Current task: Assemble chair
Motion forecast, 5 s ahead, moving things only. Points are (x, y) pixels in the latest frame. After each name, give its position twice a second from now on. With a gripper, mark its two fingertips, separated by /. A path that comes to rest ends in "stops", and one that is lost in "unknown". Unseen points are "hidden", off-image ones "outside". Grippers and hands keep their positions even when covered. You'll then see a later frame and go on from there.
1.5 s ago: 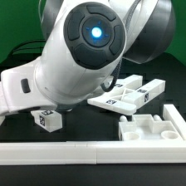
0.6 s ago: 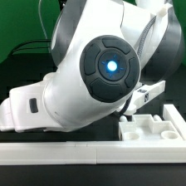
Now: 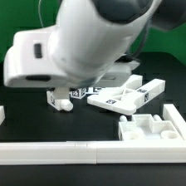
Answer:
white chair leg: (62, 90) (87, 87) (113, 83) (126, 87) (146, 96) (166, 97) (176, 106) (173, 115) (172, 117) (170, 117) (169, 117)
gripper: (52, 90)/(67, 89) (64, 82)/(80, 83) (103, 75)/(121, 76) (114, 70)/(134, 70) (145, 77)/(164, 75) (155, 77)/(174, 76) (171, 89)/outside (164, 98)/(181, 97) (164, 102)/(181, 101) (155, 103)/outside (147, 110)/outside

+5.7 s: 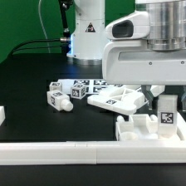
white chair leg: (167, 117) (174, 118) (175, 118) (176, 119) (176, 119) (177, 118) (175, 119) (175, 119) (175, 119) (178, 119) (175, 120)
white chair seat: (146, 130) (152, 130) stops
gripper: (159, 109)/(177, 109) (169, 107)/(180, 113) (165, 105)/(184, 113) (158, 107)/outside (162, 109)/outside (170, 108)/outside (168, 107)/(176, 112) (164, 106)/outside (163, 107)/outside (167, 110)/outside (169, 109)/outside

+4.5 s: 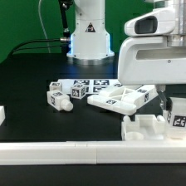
white chair leg: (178, 119) (175, 120) (174, 120) (175, 121) (175, 121) (174, 121) (173, 121) (174, 121) stops
gripper: (167, 110)/outside (169, 109)/outside (170, 107)/(179, 113) (160, 104)/outside (154, 109)/outside (164, 108)/(184, 109) (168, 106)/(182, 110) (170, 104)/(180, 112) (162, 104)/outside (158, 108)/outside (168, 108)/(184, 109)

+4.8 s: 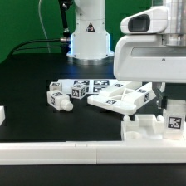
gripper: (165, 108)/outside (167, 106)/(183, 110) (171, 105)/(177, 111) (170, 104)/(170, 111) (156, 92)/(161, 104) (146, 90)/(151, 101) (115, 84)/(126, 91) (103, 87)/(105, 93) (90, 92)/(78, 99) (65, 95)/(50, 99) (69, 94)/(55, 99)

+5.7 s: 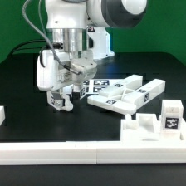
white chair leg: (59, 101) (59, 101) (59, 101) (59, 101) (59, 101) (59, 100) (58, 99) (57, 98) (56, 99) (56, 101) (45, 102)
gripper: (74, 100)/(61, 106) (66, 99)/(52, 105) (66, 99)/(52, 105) (69, 92)/(52, 95) (68, 100)/(54, 108) (72, 99)/(60, 109) (71, 100)/(62, 108) (67, 100)/(64, 104) (66, 100)/(67, 104) (61, 102)/(70, 104) (47, 103)/(59, 103)

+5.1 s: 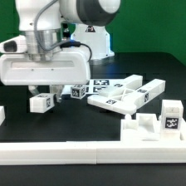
white chair leg: (43, 102) (37, 109) (36, 109) (29, 109) (26, 109) (26, 110) (26, 110) (26, 110) (27, 109) (29, 107) (37, 86)
gripper: (40, 103)/(52, 103) (31, 104)/(53, 103) (25, 101)/(53, 99) (29, 103)/(56, 100) (11, 105)/(36, 107) (10, 104)/(33, 110) (14, 96)/(34, 104) (14, 98)/(34, 105) (17, 106)/(36, 112) (22, 108)/(31, 111) (37, 81)/(49, 82)

